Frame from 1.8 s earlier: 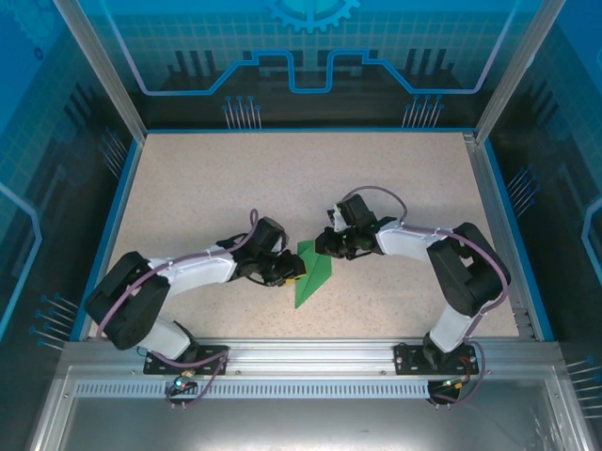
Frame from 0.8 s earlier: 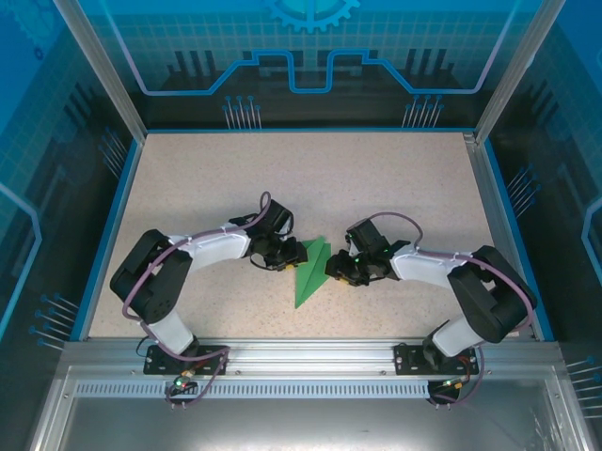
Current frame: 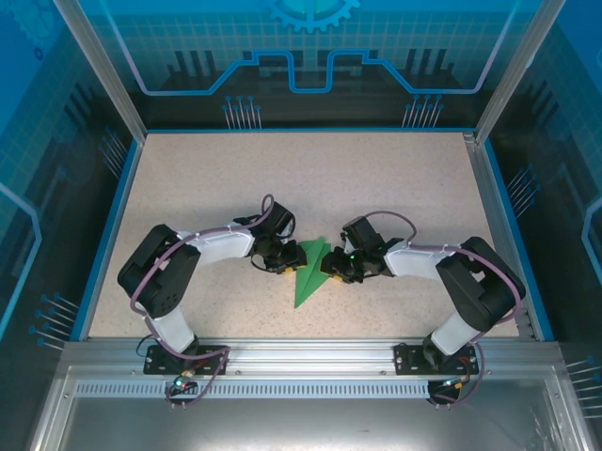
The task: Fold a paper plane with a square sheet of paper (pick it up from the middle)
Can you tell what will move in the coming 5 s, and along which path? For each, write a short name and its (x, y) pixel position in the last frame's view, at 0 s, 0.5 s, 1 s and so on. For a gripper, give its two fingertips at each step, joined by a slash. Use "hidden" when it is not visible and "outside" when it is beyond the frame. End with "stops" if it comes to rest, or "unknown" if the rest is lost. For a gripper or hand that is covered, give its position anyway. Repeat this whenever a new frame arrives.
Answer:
green folded paper: (311, 268) (311, 268) (311, 268) (311, 268) (310, 267) (309, 267) (311, 261) (336, 244) (309, 263) (303, 265) (302, 266)
robot's left gripper: (295, 269)/(303, 266) (295, 271)/(303, 268) (295, 271)/(302, 269) (295, 271)/(302, 269) (295, 271)/(301, 269) (293, 271)/(299, 269) (280, 264)/(288, 261) (234, 259)/(245, 253) (215, 271)/(229, 262) (224, 272)/(240, 262) (251, 269)/(265, 258)
robot's right gripper: (322, 270)/(330, 274) (326, 269)/(335, 273) (325, 271)/(333, 275) (321, 268)/(328, 271) (314, 263)/(322, 267) (308, 264)/(315, 267) (308, 259)/(309, 259) (342, 224)/(343, 223) (301, 261)/(310, 256) (300, 232)/(333, 230) (309, 239)/(316, 241)

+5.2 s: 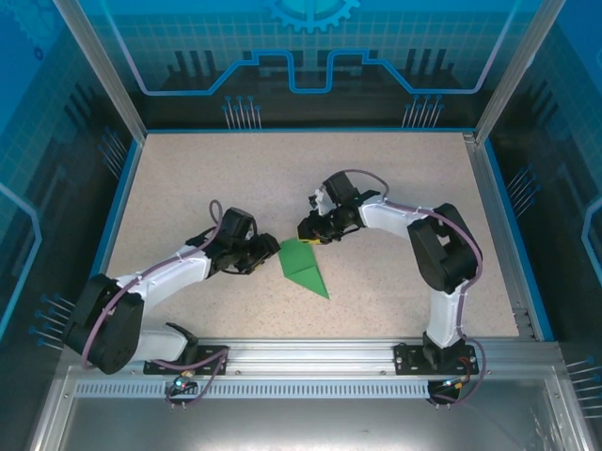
robot's left gripper: (263, 261)/(276, 250) (268, 261)/(282, 251) (272, 255)/(286, 245) (276, 253)/(290, 243) (274, 258)/(288, 248) (277, 257)/(290, 247) (279, 261)/(293, 251) (283, 260)/(298, 248) stops
robot's right gripper: (298, 239)/(304, 241) (308, 253)/(313, 254) (314, 251)/(323, 255) (315, 242)/(325, 246) (324, 267)/(331, 269) (316, 272)/(319, 273) (321, 275)/(325, 276) (324, 276)/(327, 277) (322, 263)/(326, 264) (319, 266)/(323, 267) (321, 255)/(327, 256)

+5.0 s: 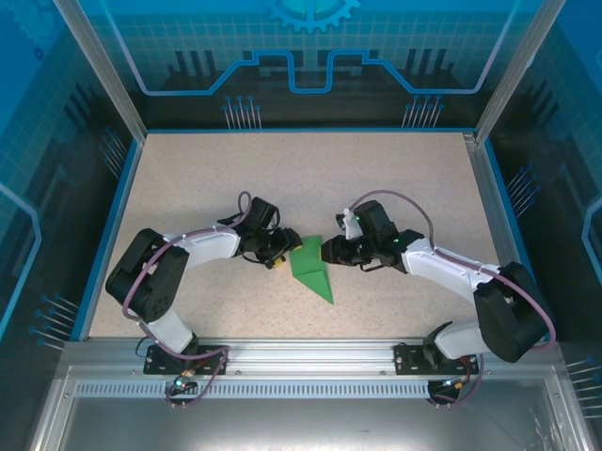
robot's left gripper: (284, 259)/(299, 248) (284, 259)/(299, 247) (284, 259)/(299, 247) (285, 260)/(300, 248) (292, 261)/(307, 250) (298, 257)/(311, 246) (299, 252)/(314, 237) (291, 256)/(309, 242) (294, 257)/(311, 243) (300, 255)/(312, 243) (301, 253)/(312, 240)
robot's right gripper: (320, 256)/(326, 256) (317, 268)/(323, 268) (324, 268)/(329, 269) stops

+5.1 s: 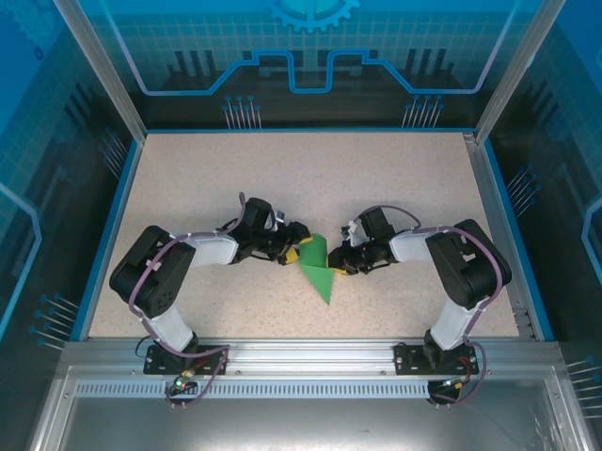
robot's left gripper: (301, 253)/(311, 239) (304, 254)/(310, 243) (305, 249)/(306, 249) (302, 250)/(302, 250) (303, 251)/(304, 251) (303, 251)/(304, 250) (297, 257)/(308, 245) (302, 252)/(309, 245) (302, 251)/(303, 251) (302, 250)/(302, 250) (292, 252)/(303, 242)
robot's right gripper: (327, 268)/(330, 269) (327, 267)/(330, 269) (337, 255)/(347, 258) (327, 273)/(343, 267) (315, 292)/(327, 276) (321, 280)/(327, 272) (324, 276)/(325, 275) (326, 276)/(327, 274) (326, 277)/(330, 273) (330, 277)/(334, 274) (332, 274)/(332, 274)

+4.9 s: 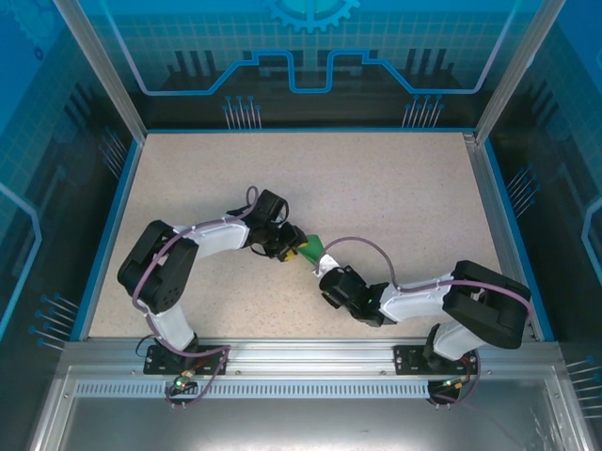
robot's left gripper: (296, 253)/(304, 246) (278, 246)/(295, 232) (281, 253)/(300, 237) (291, 253)/(304, 242) (297, 249)/(297, 249) (297, 249)/(297, 249) (297, 249)/(297, 249) (297, 249)/(298, 249) (284, 247)/(300, 237) (277, 243)/(294, 232) (281, 245)/(300, 231)
robot's right gripper: (332, 275)/(332, 275) (327, 269)/(327, 269) (324, 273)/(325, 273) (325, 274)/(326, 273) (324, 275)/(329, 269) (323, 274)/(326, 270) (321, 274)/(327, 269) (321, 271)/(323, 270) stops

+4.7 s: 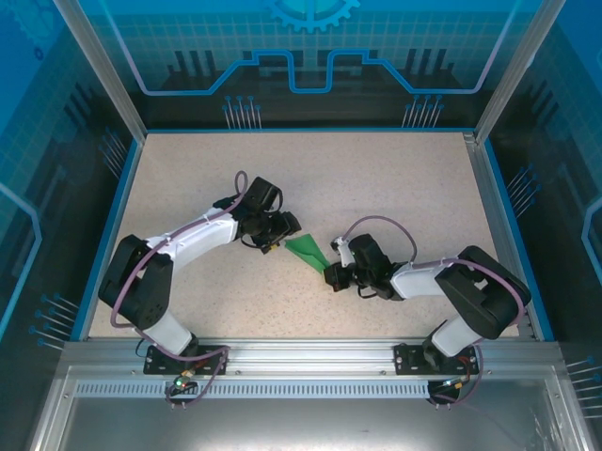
robot's left gripper: (279, 244)/(296, 233) (284, 251)/(301, 239) (291, 252)/(300, 245) (295, 249)/(296, 248) (294, 249)/(295, 249) (294, 246)/(294, 246) (296, 244)/(296, 244) (295, 244)/(295, 244) (281, 238)/(292, 229) (274, 243)/(287, 234) (282, 244)/(292, 235)

